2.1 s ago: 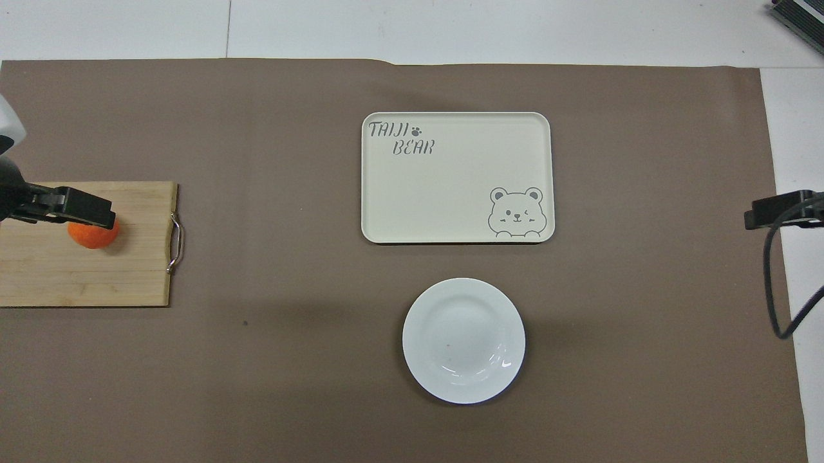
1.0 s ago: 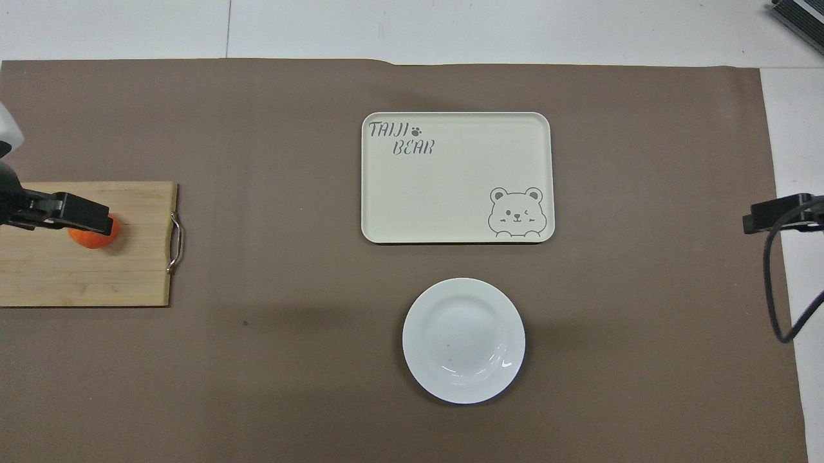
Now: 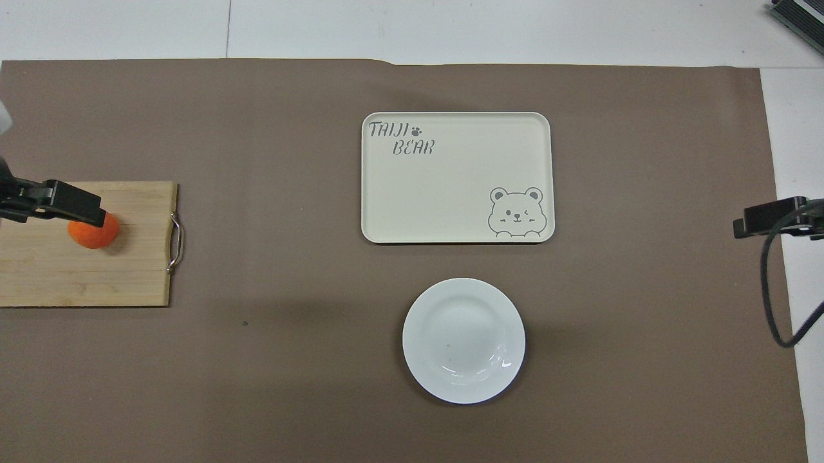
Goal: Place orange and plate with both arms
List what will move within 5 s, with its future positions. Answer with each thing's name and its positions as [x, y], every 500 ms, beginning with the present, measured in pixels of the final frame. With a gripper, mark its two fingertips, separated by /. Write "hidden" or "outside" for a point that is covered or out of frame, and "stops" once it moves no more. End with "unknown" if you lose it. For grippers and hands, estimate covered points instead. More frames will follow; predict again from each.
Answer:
robot's left gripper: [95, 217]/[21, 213] [86, 216]/[12, 213] [85, 214]/[11, 212] [82, 214]/[8, 211] [82, 214]/[8, 210] [65, 216]/outside [43, 208]/outside [25, 198]/outside [12, 192]/outside [46, 186]/outside [93, 208]/[46, 197]

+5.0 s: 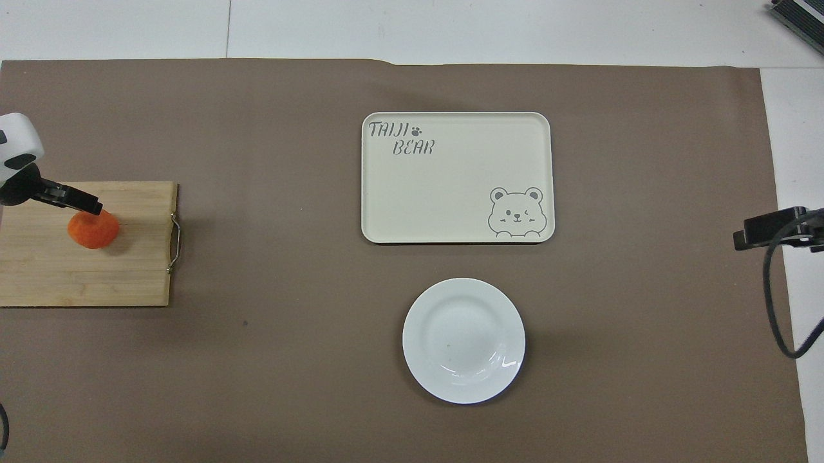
orange: [94, 228] [94, 228] [88, 224] [70, 213] [36, 198] [74, 199] [148, 197] [255, 220] [353, 262] hidden hidden
robot's left gripper: [93, 207]/[45, 196] [108, 223]/[63, 213] [109, 228]/[73, 220] [90, 209]/[50, 204] [62, 192]/[14, 191] [67, 190]/[13, 193] [178, 188]/[124, 195] [280, 204]/[227, 215] [382, 252]/[336, 264] [448, 298]/[408, 311] [476, 336]/[440, 347]
robot's right gripper: [811, 244]/[741, 241] [811, 244]/[741, 241] [811, 244]/[741, 241] [810, 236]/[739, 234] [819, 221]/[746, 219] [816, 221]/[744, 219] [816, 221]/[743, 219] [815, 221]/[743, 219] [815, 221]/[743, 219] [815, 221]/[743, 219] [803, 220]/[730, 221]

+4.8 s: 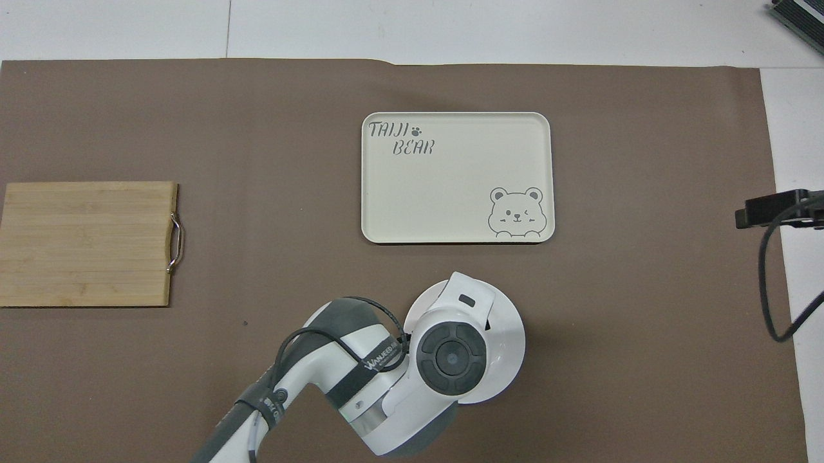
orange: hidden [465, 345] [466, 347] [466, 347] [466, 347] [466, 347] [466, 347] [466, 347] [466, 347] [450, 344] [448, 333]
robot's left gripper: [461, 320]/[423, 332] [482, 337]/[443, 349] [465, 300]/[415, 315] [379, 238]/[327, 248] [259, 193]/[203, 197] [169, 193]/[106, 187] [129, 207]/[59, 200] [124, 214]/[55, 208] [119, 221]/[48, 216] stops
robot's right gripper: [815, 221]/[743, 219] [796, 221]/[724, 222] [742, 235]/[683, 234] [674, 263]/[628, 262] [609, 272]/[575, 273] [562, 294]/[530, 297] [541, 319]/[514, 320] [525, 333]/[501, 332] [512, 338]/[489, 337] [500, 338]/[496, 338] [498, 331]/[496, 331]

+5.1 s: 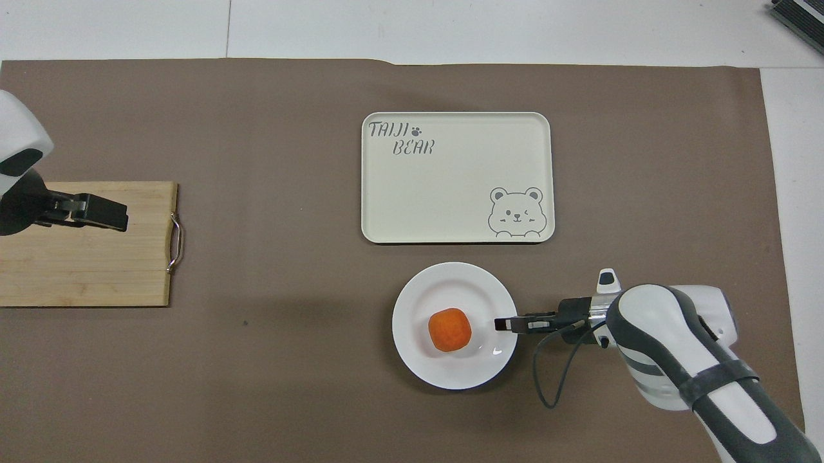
orange: [449, 329] [454, 304] [460, 262] [466, 188] [466, 184] [455, 190] [433, 188] [425, 184] stops
white plate: [455, 325] [456, 299] [449, 246] [443, 190] [444, 179] stops
robot's right gripper: [498, 324]/[497, 324] [500, 301]/[499, 301] [494, 252]/[492, 252] [489, 200]/[488, 199] [483, 185]/[482, 184] [490, 182]/[489, 181] [490, 182]/[488, 181] [497, 188]/[480, 178] [523, 185]/[494, 171] [575, 175]/[535, 171] [660, 187]/[610, 181]

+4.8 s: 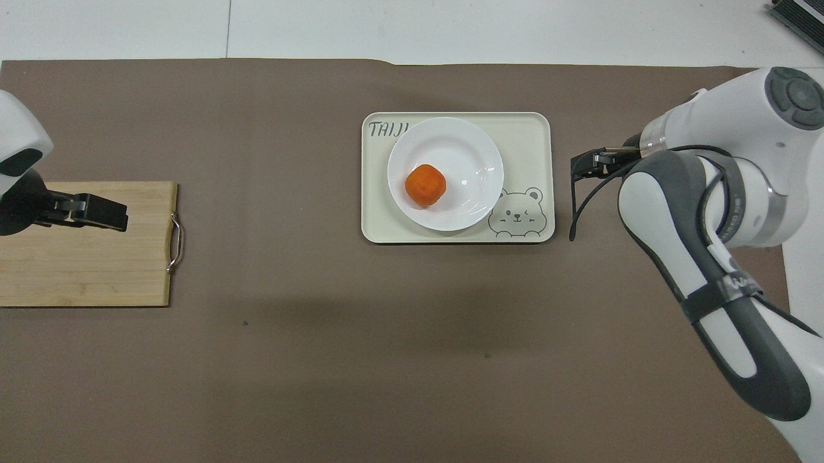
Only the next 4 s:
robot's right gripper: [621, 179]/[574, 175] [719, 193]/[664, 185] [783, 218]/[718, 210] [811, 234]/[738, 229] [812, 233]/[740, 231] [823, 226]/[749, 230] [812, 229]/[738, 234] stops

